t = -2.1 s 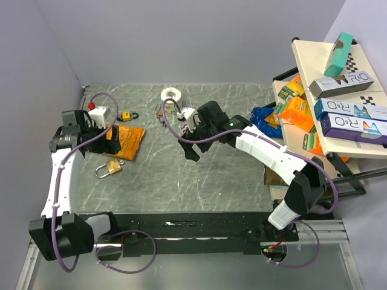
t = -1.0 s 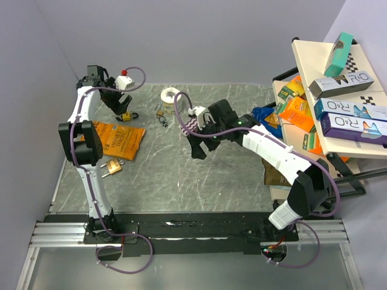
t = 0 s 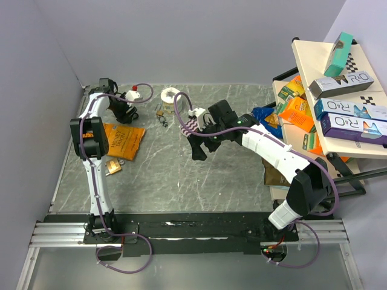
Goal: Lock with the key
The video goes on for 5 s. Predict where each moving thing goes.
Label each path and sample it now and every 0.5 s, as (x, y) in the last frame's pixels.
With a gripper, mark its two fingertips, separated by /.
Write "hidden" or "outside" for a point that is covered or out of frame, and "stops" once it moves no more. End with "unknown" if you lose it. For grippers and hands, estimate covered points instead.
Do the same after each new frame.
yellow padlock: (128, 116) (129, 101) (122, 83) (130, 103) (132, 104) (133, 104) (134, 103) (135, 104) (150, 111) (172, 136) (176, 145)
small keys on ring: hidden hidden (123, 95) (132, 117) hidden hidden hidden hidden hidden (180, 147) hidden
robot's left gripper: (126, 113)/(132, 122) (127, 106)/(133, 111) (118, 83)/(127, 80) (128, 106)/(131, 97) (132, 110)/(133, 100) (135, 111)/(135, 100) (137, 111)/(137, 100) (136, 113)/(136, 99) (129, 115)/(132, 99) (148, 125)/(154, 140) (171, 147)/(171, 159)
robot's right gripper: (194, 158)/(205, 146) (194, 156)/(206, 144) (186, 131)/(199, 119) (155, 107)/(172, 97) (135, 118)/(155, 107) (131, 110)/(149, 101) (133, 108)/(140, 105) (132, 109)/(139, 105) (149, 113)/(154, 109) (176, 140)/(177, 133) (180, 154)/(180, 147)

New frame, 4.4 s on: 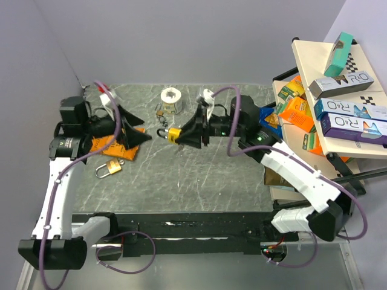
yellow padlock: (172, 135) (175, 144) (179, 153) (180, 154) (180, 147) (181, 149) (183, 152) (182, 152) (182, 154) stops
small keys on ring: (180, 147) hidden hidden (193, 163) (192, 149) (194, 151) (196, 161) hidden (197, 164) hidden hidden
robot's left gripper: (144, 122)/(152, 136) (171, 147)/(171, 160) (173, 157)/(173, 158) (173, 157)/(173, 158) (173, 153)/(173, 154) (175, 154)/(175, 155) (176, 156)/(177, 157) (174, 157)/(175, 164) (173, 157)/(173, 163) (172, 155)/(172, 161) (173, 158)/(173, 163)
robot's right gripper: (175, 139)/(176, 132) (180, 154)/(180, 146) (183, 158)/(182, 150) (183, 158)/(182, 150) (185, 164)/(184, 146) (187, 166)/(184, 147) (185, 159)/(184, 150) (185, 159)/(184, 151) (185, 160)/(184, 152) (187, 163)/(185, 155) (186, 163)/(185, 155)

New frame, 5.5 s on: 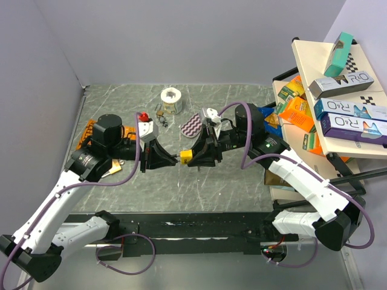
yellow padlock: (184, 157) (184, 159) (185, 161) (183, 161) (181, 162) (181, 162) (181, 161) (178, 157) (178, 153) (178, 150) (177, 146)
small keys on ring: (198, 166) hidden hidden hidden (194, 167) (194, 165) (194, 162) (190, 159) (191, 156) (191, 152) (191, 147)
robot's left gripper: (176, 162)/(176, 162) (180, 165)/(181, 165) (183, 167)/(183, 167) (178, 164)/(178, 165) (175, 167)/(175, 167) (176, 166)/(176, 166) (176, 164)/(176, 164) (169, 161)/(169, 161) (173, 157)/(173, 158) (174, 156)/(174, 156) (173, 152)/(173, 152)
robot's right gripper: (187, 164)/(185, 156) (186, 166)/(184, 159) (186, 170)/(184, 163) (189, 166)/(187, 156) (196, 164)/(195, 154) (194, 166)/(193, 157) (194, 165)/(193, 160) (203, 158)/(203, 158) (199, 169)/(198, 161) (196, 162)/(197, 154) (193, 148)/(194, 142)

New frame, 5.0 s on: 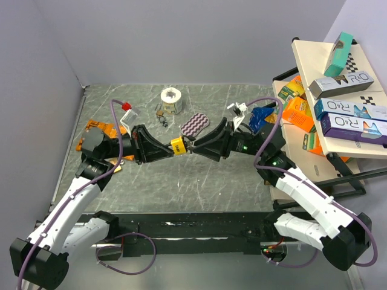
yellow padlock: (177, 146) (177, 143) (177, 143) (177, 143) (171, 138) (170, 136) (169, 141) (168, 144) (169, 147) (170, 151) (175, 161)
small keys on ring: (190, 147) (190, 144) (190, 145) (190, 144) (199, 138) (209, 146) (219, 152) (228, 155) (230, 155) (228, 154) hidden
robot's left gripper: (173, 152)/(173, 152) (173, 149)/(173, 150) (173, 149)/(173, 149) (172, 149)/(172, 149) (168, 144)/(168, 145) (166, 141)/(166, 141) (165, 147)/(165, 147) (163, 150)/(163, 150) (163, 151)/(163, 151) (165, 155)/(165, 155) (169, 167)/(169, 167)
robot's right gripper: (193, 148)/(194, 142) (190, 138)/(191, 135) (189, 140)/(189, 137) (188, 138)/(188, 138) (198, 131)/(198, 131) (210, 144)/(210, 144) (218, 154)/(218, 154) (225, 152)/(225, 152) (227, 151)/(230, 149) (215, 146)/(225, 138) (205, 161)/(206, 146)

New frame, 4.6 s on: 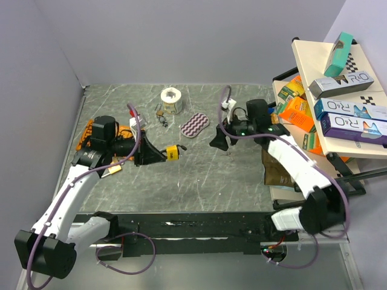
yellow padlock: (171, 153) (177, 164) (179, 169) (180, 170) (181, 169) (182, 167) (182, 169) (182, 170) (183, 165) (181, 163) (177, 163)
robot's left gripper: (165, 158)/(165, 158) (173, 171)/(172, 171) (174, 170)/(174, 171) (175, 173)/(175, 173) (176, 171)/(176, 171) (177, 170)/(177, 170) (178, 172)/(178, 172) (178, 174)/(178, 174) (179, 171)/(179, 171) (184, 168)/(184, 169) (172, 167)/(172, 168)
robot's right gripper: (210, 144)/(218, 133) (201, 169)/(200, 159) (198, 173)/(197, 167) (199, 172)/(198, 164) (196, 169)/(195, 165) (193, 170)/(193, 166) (193, 170)/(193, 169) (192, 171)/(192, 171) (192, 165)/(192, 165) (180, 159)/(180, 159) (203, 155)/(205, 146)

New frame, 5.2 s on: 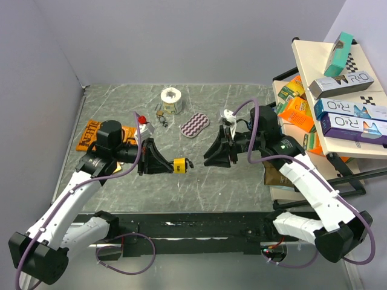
robot's left gripper: (173, 169)/(173, 170) (177, 173)/(177, 173) (177, 170)/(177, 171) (178, 171)/(178, 171) (178, 172)/(178, 173) (180, 167)/(180, 167) (181, 164)/(181, 164) (181, 163)/(181, 163) (181, 162)/(181, 163) (179, 161)/(182, 163) (152, 141)/(163, 140)
robot's right gripper: (204, 163)/(203, 156) (197, 169)/(196, 166) (194, 168)/(194, 167) (193, 168)/(192, 167) (193, 172)/(192, 168) (198, 170)/(200, 148) (186, 173)/(186, 152) (186, 170)/(185, 150) (184, 168)/(183, 151) (185, 165)/(184, 153) (200, 159)/(205, 151)

